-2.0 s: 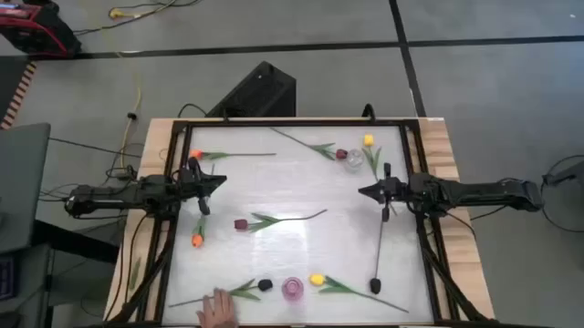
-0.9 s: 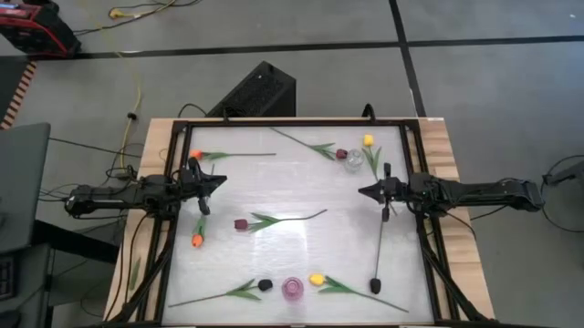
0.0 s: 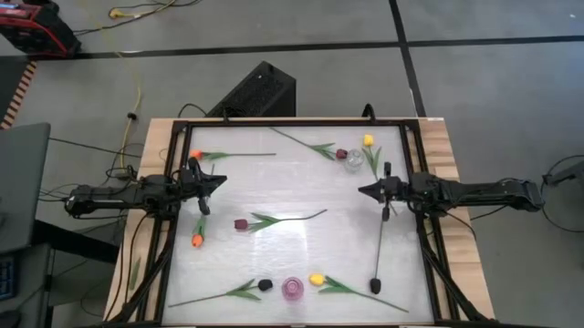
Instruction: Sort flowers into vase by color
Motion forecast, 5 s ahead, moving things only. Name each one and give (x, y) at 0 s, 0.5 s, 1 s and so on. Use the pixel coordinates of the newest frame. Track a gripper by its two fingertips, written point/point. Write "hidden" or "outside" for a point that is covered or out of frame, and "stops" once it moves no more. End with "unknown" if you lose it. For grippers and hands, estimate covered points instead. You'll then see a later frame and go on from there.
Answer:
black tulip with bare stem: (380, 250) (380, 250) (380, 250) (380, 250) (380, 250) (380, 250) (380, 250) (357, 244) (330, 237) (315, 240) (308, 271)
robot's left gripper: (227, 178)/(227, 178) (225, 174)/(225, 174) (220, 164)/(220, 164) (226, 178)/(226, 178) (229, 177)/(229, 179) (241, 176)/(244, 187) (247, 183)/(248, 194) (249, 186)/(251, 197) (249, 186)/(251, 196) (251, 209)/(249, 220) (251, 212)/(248, 224)
robot's right gripper: (358, 190)/(358, 188) (359, 183)/(360, 182) (354, 197)/(354, 195) (350, 222)/(350, 221) (372, 238)/(369, 234) (383, 237)/(376, 231) (384, 243)/(377, 237) (377, 251)/(374, 249) (346, 239)/(346, 238) (301, 246)/(300, 245) (299, 288)/(299, 288)

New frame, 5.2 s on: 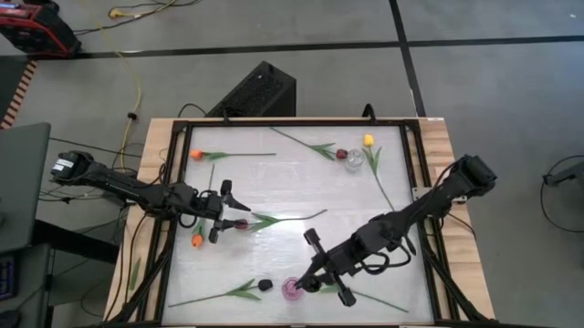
black tulip with bare stem: (305, 284) (301, 285) (298, 274) (299, 267) (303, 266) stops
black tulip with green leaves: (228, 292) (228, 292) (228, 292) (228, 292) (228, 292) (228, 292) (228, 292) (228, 292) (228, 292) (230, 293) (245, 262)
robot's left gripper: (251, 211)/(248, 223) (251, 211)/(248, 223) (251, 210)/(248, 221) (251, 212)/(248, 224) (232, 250)/(227, 260) (222, 285)/(218, 296) (228, 296)/(226, 308) (229, 292)/(228, 305) (225, 291)/(226, 303) (228, 293)/(228, 294) (248, 262)/(248, 262)
robot's right gripper: (297, 288)/(297, 287) (295, 285)/(295, 285) (290, 274)/(288, 269) (306, 279)/(300, 262) (327, 273)/(321, 258) (333, 279)/(330, 263) (332, 275)/(331, 259) (335, 280)/(333, 263) (339, 285)/(336, 269) (342, 290)/(339, 273) (343, 288)/(340, 271)

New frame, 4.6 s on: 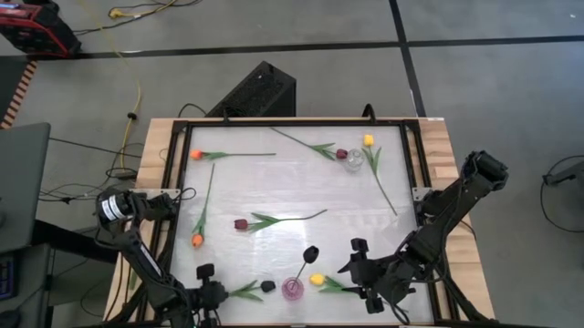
black tulip with green leaves: (231, 293) (249, 254) (249, 280) (248, 306) (258, 311) (278, 289) (284, 288) (289, 287) stops
robot's left gripper: (231, 292)/(231, 292) (250, 255)/(250, 255) (251, 264)/(251, 264) (233, 325)/(233, 325) (266, 309)/(266, 309) (288, 294)/(288, 294) (292, 283)/(292, 283) (294, 287)/(294, 287) stops
robot's right gripper: (342, 290)/(339, 273) (343, 288)/(340, 271) (344, 288)/(341, 271) (345, 289)/(342, 272) (350, 294)/(348, 277) (353, 294)/(350, 277) (354, 296)/(350, 279) (354, 296)/(350, 279) (354, 296)/(350, 279) (350, 322)/(342, 303) (316, 321)/(311, 302)

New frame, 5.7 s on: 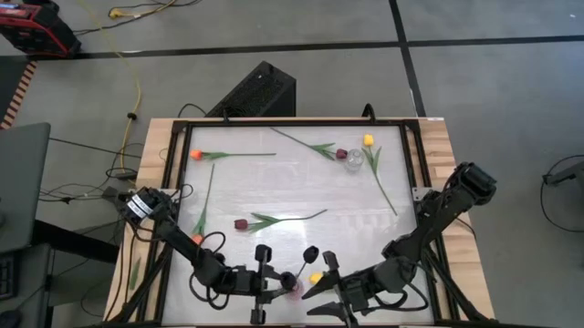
dark red tulip: (276, 220) (276, 220) (276, 220) (276, 220) (276, 220) (276, 220) (276, 220) (276, 219) (276, 200) (261, 210) (258, 210)
robot's left gripper: (294, 281)/(294, 289) (292, 281)/(291, 296) (269, 266)/(268, 280) (259, 231)/(261, 243) (257, 225)/(260, 236) (259, 225)/(262, 236) (264, 219)/(265, 230) (252, 222)/(252, 233) (248, 232)/(246, 243) (270, 221)/(271, 232) (279, 215)/(282, 227)
robot's right gripper: (308, 314)/(303, 299) (312, 320)/(306, 305) (326, 321)/(320, 308) (346, 288)/(344, 277) (323, 233)/(323, 227) (297, 219)/(296, 210) (284, 226)/(283, 217) (292, 221)/(292, 221) (284, 203)/(284, 203) (272, 214)/(272, 213) (271, 215)/(271, 215)

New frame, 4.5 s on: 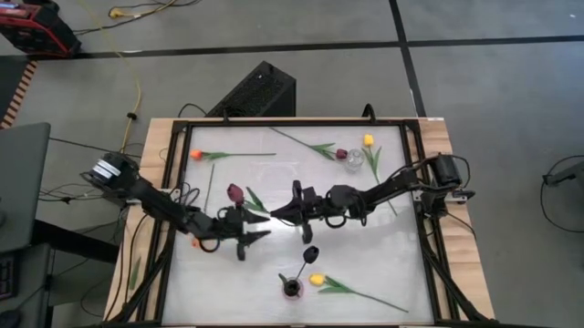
dark red tulip: (261, 210) (258, 210) (258, 210) (258, 212) (254, 218) (242, 223) (255, 249) (253, 263) (253, 269) (255, 276) (258, 276)
robot's left gripper: (270, 221)/(271, 232) (279, 215)/(282, 227) (279, 215)/(281, 227) (280, 220)/(280, 221) (277, 221)/(277, 221) (259, 237)/(259, 237) (275, 263)/(275, 263) (271, 276)/(271, 276) (272, 282)/(272, 282) (273, 291)/(273, 291) (276, 286)/(276, 286)
robot's right gripper: (272, 214)/(272, 213) (271, 215)/(271, 215) (271, 215)/(271, 215) (271, 217)/(271, 215) (272, 225)/(270, 213) (281, 228)/(277, 215) (313, 231)/(313, 217) (324, 253)/(323, 238) (328, 264)/(327, 248) stops

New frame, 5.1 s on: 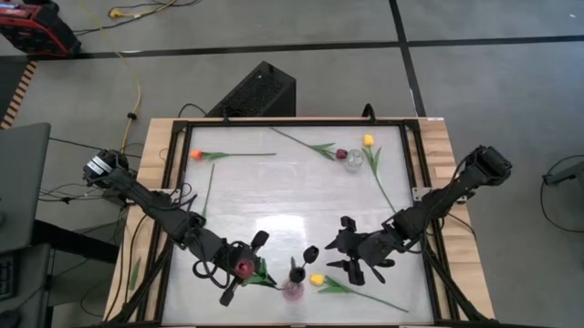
dark red tulip: (258, 276) (264, 273) (269, 272) (275, 270) (279, 282) stops
robot's left gripper: (276, 285)/(276, 285) (277, 283)/(277, 283) (282, 281)/(282, 281) (286, 281)/(286, 281) (286, 280)/(283, 286) (278, 274)/(271, 291) (251, 254)/(246, 271) (247, 230)/(244, 247) (247, 229)/(246, 246) (250, 223)/(248, 239) (255, 213)/(254, 229)
robot's right gripper: (327, 265)/(326, 249) (327, 265)/(326, 249) (328, 265)/(326, 249) (328, 265)/(326, 249) (328, 265)/(326, 249) (328, 263)/(326, 247) (321, 237)/(322, 223) (309, 196)/(312, 182) (307, 160)/(313, 150) (307, 151)/(312, 141) (314, 149)/(318, 139)

